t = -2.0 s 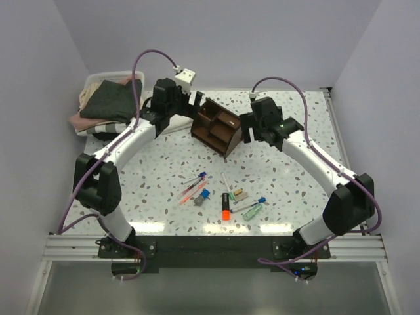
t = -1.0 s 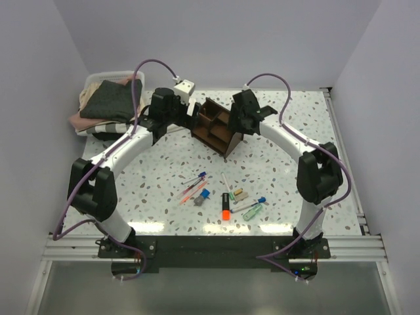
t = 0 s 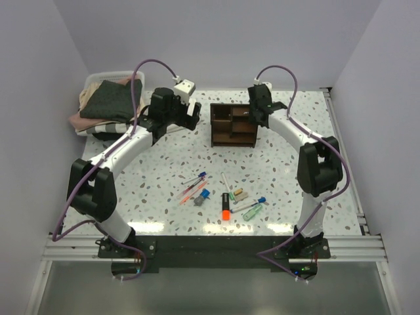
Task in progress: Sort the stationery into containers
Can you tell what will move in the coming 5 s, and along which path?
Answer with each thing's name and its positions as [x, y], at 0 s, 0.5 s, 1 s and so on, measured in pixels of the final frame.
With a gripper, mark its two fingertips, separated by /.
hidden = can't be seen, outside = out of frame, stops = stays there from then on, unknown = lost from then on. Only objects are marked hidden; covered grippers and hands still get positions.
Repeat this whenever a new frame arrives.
white pen with blue cap: [194, 179] [194, 179] [194, 179] [194, 179] [194, 179] [194, 179] [194, 179] [193, 177] [200, 148] [211, 113] [224, 111]
robot's left gripper: [179, 109]/[199, 118] [175, 124]/[193, 135] [176, 143]/[192, 156] [178, 154]/[191, 166] [186, 164]/[195, 172] [193, 165]/[200, 173] [198, 167]/[204, 173] [200, 168]/[204, 172] [203, 164]/[203, 164] [222, 100]/[222, 100] [230, 98]/[231, 98]
robot's right gripper: [255, 120]/[262, 120] [253, 131]/[271, 130] [248, 181]/[254, 167] [239, 183]/[238, 166] [239, 185]/[240, 168] [242, 188]/[242, 171] [240, 185]/[240, 168] [239, 183]/[240, 167] [240, 181]/[243, 165] [247, 156]/[258, 143] [250, 152]/[261, 141]

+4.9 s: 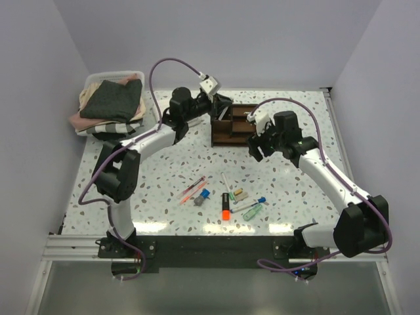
dark pink pen with clear cap: [192, 187] [192, 187] [192, 187] [192, 187] [192, 187] [192, 187] [192, 187] [192, 187] [192, 187] [192, 186] [199, 165]
robot's left gripper: [231, 100]/[231, 101] [230, 96]/[231, 96] [226, 94]/[232, 102] [197, 113]/[203, 127] [192, 175]/[195, 181] [186, 171]/[191, 177] [150, 117]/[165, 121] [107, 109]/[125, 106] [108, 112]/[126, 109] [112, 114]/[130, 112] [117, 109]/[135, 108]
robot's right gripper: [250, 152]/[261, 141] [250, 152]/[262, 142] [250, 154]/[261, 143] [249, 154]/[260, 143] [248, 154]/[259, 144] [246, 163]/[254, 150] [205, 176]/[202, 162] [186, 192]/[182, 183] [183, 195]/[179, 187] [183, 194]/[181, 190] [183, 179]/[183, 179]

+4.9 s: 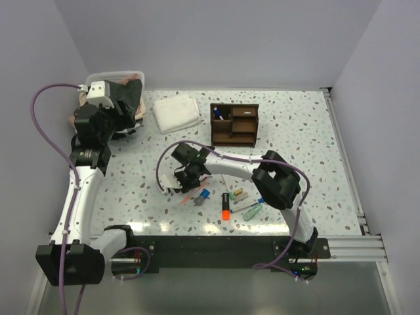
dark pink pen with clear cap: [193, 184] [216, 109] [218, 98] [220, 102] [218, 111] [218, 113] [218, 113] [218, 113] [218, 113] [218, 113] hidden
thin orange pen: [194, 193] [194, 193] [194, 193] [194, 193] [194, 193] [194, 193] [194, 193] [194, 193] [194, 193] [196, 190] [198, 115]
robot's left gripper: [115, 111]/[134, 109] [134, 102]/[149, 104] [143, 96]/[155, 100] [145, 90]/[159, 95] [147, 91]/[160, 96] [141, 95]/[158, 102] [141, 115]/[158, 122] [141, 116]/[158, 123] [141, 118]/[158, 125] [140, 117]/[157, 123] [139, 100]/[155, 106]
robot's right gripper: [185, 189]/[184, 189] [203, 100]/[203, 100] [211, 84]/[211, 84] [214, 92]/[214, 91] [213, 106]/[217, 102] [204, 138]/[203, 123] [200, 190]/[194, 183] [193, 195]/[188, 190] [192, 194]/[190, 193] [194, 190]/[194, 190] [197, 114]/[197, 113]

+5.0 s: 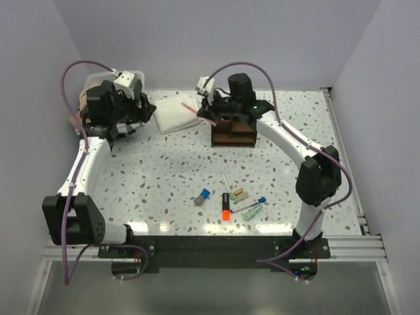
thin orange pen: [198, 114] [209, 93] [215, 101] [218, 110] stops
black highlighter with orange cap: [226, 206] [226, 206] [226, 206] [226, 206] [226, 206] [226, 206] [226, 206] [226, 206] [226, 206] [225, 206] [216, 195]
robot's left gripper: [139, 100]/[155, 106] [141, 94]/[156, 101] [143, 94]/[159, 100] [146, 93]/[161, 100] [190, 115]/[200, 130] [185, 131]/[196, 145] [160, 118]/[176, 131] [153, 123]/[171, 137] stops
robot's right gripper: [197, 114]/[197, 114] [209, 89]/[209, 89] [215, 96]/[215, 96] [216, 103]/[220, 99] [240, 109]/[247, 103] [243, 174]/[242, 161] [220, 192]/[210, 188] [231, 200]/[221, 198] [230, 202]/[220, 201] [227, 204]/[218, 203] [224, 202]/[218, 200]

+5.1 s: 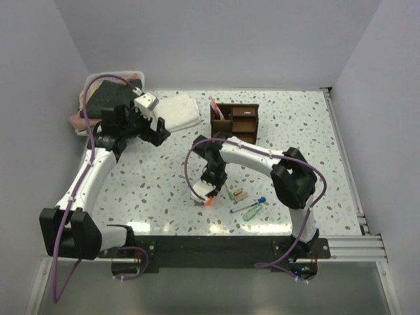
black highlighter with orange cap: [214, 192] [205, 123] [207, 89] [212, 97] [217, 107] [219, 113] stops
robot's left gripper: [152, 121]/[170, 133] [149, 99]/[167, 109] [156, 93]/[172, 101] [164, 93]/[179, 101] [167, 94]/[182, 102] [167, 93]/[182, 101] [161, 98]/[178, 107] [155, 106]/[174, 115] [153, 112]/[172, 121] [150, 114]/[169, 122] [148, 116]/[167, 124]
robot's right gripper: [216, 189]/[211, 186] [202, 130]/[202, 125] [203, 94]/[206, 90] [215, 103]/[218, 100] [217, 113]/[221, 110] [219, 110]/[225, 105] [226, 143]/[231, 139] [220, 171]/[227, 168] [223, 178]/[229, 175] [220, 176]/[222, 175] [220, 175]/[221, 175]

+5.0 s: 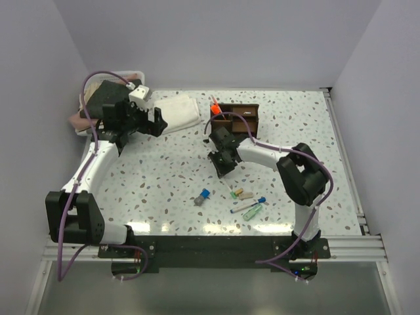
white pen with green cap: [228, 186] [219, 147] [222, 116] [223, 108] stops
robot's left gripper: [148, 116]/[167, 124] [146, 104]/[165, 112] [150, 97]/[168, 105] [155, 96]/[172, 104] [159, 97]/[175, 105] [159, 103]/[176, 113] [165, 112]/[181, 123] [166, 112]/[183, 123] [218, 153]/[225, 171] [242, 175]/[246, 191] [244, 179]/[249, 194]
robot's right gripper: [220, 176]/[221, 175] [210, 127]/[212, 126] [217, 86]/[219, 85] [218, 89]/[219, 88] [217, 94]/[221, 91] [233, 126]/[239, 120] [241, 182]/[240, 176] [255, 200]/[253, 195] [268, 156]/[274, 150] [291, 116]/[307, 115] [295, 117]/[311, 117]

